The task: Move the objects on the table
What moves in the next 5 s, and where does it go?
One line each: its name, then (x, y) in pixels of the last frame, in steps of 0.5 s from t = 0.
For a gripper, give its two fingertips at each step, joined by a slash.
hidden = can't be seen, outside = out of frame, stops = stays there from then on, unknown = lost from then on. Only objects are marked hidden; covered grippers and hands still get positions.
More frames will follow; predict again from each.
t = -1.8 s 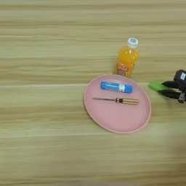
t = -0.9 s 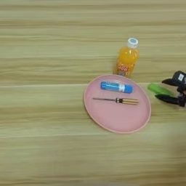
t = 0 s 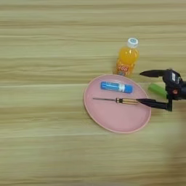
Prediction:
pink plate: (118, 104) (119, 104) (120, 105) (124, 109) (128, 118) (130, 126) (118, 134) (104, 137) (90, 135) (83, 133) (82, 132)
blue glue stick: (117, 87) (118, 88) (120, 89) (125, 93) (129, 101) (137, 110) (128, 119) (117, 122) (106, 123) (101, 123) (100, 123)
gold-handled screwdriver: (116, 101) (117, 101) (118, 102) (123, 105) (127, 113) (132, 123) (123, 131) (110, 134) (96, 131) (90, 128) (88, 128)
black robot gripper: (139, 74)/(136, 100) (133, 81)/(132, 108) (126, 88)/(129, 118) (122, 99)/(132, 130) (112, 114)/(130, 144) (98, 121)/(119, 150) (84, 129)/(105, 159) (69, 131)/(88, 163) (56, 122)/(67, 156) (63, 107)/(67, 139) (83, 89)/(80, 116)

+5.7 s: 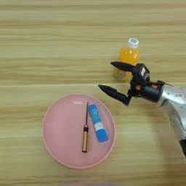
blue glue stick: (98, 123) (98, 123) (98, 123) (98, 123) (98, 123) (98, 123) (98, 123) (98, 124) (98, 123) (98, 123) (97, 131)
gold-handled screwdriver: (86, 127) (86, 127) (86, 127) (86, 127) (86, 127) (86, 127) (85, 127) (83, 126) (83, 126) (82, 125) (83, 126)
black robot gripper: (110, 63)/(98, 85) (108, 75)/(99, 101) (105, 86)/(101, 117) (87, 91)/(87, 126) (89, 101)/(92, 136) (86, 110)/(95, 145) (78, 113)/(88, 149) (69, 115)/(80, 148) (67, 120)/(78, 148) (67, 127)/(76, 145) (69, 131)/(73, 141)

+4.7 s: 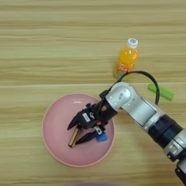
blue glue stick: (98, 124) (97, 136) stops
gold-handled screwdriver: (82, 125) (84, 127) (82, 121) (78, 106) (88, 99) (109, 101) (129, 103) (138, 104) stops
black robot gripper: (68, 130)/(75, 144) (69, 132)/(73, 139) (65, 125)/(68, 132) (59, 107)/(60, 114) (70, 96)/(70, 104) (92, 95)/(91, 102) (115, 94)/(113, 101) (123, 94)/(121, 102) (122, 90)/(119, 103) (123, 73)/(119, 95) (145, 26)/(130, 51)

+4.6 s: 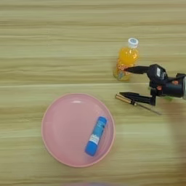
orange juice bottle: (127, 60) (127, 60) (127, 60) (127, 60) (127, 60) (128, 59) (130, 58) (130, 57) (116, 60) (103, 62) (91, 64)
black robot gripper: (124, 70)/(119, 93) (150, 15)/(132, 41) (143, 29)/(125, 46) (136, 41)/(117, 52) (133, 44)/(115, 54) (133, 45)/(117, 54) (133, 45)/(119, 53) (133, 44)/(119, 52) (119, 46)/(105, 56) (106, 48)/(92, 59) (93, 50)/(80, 61)

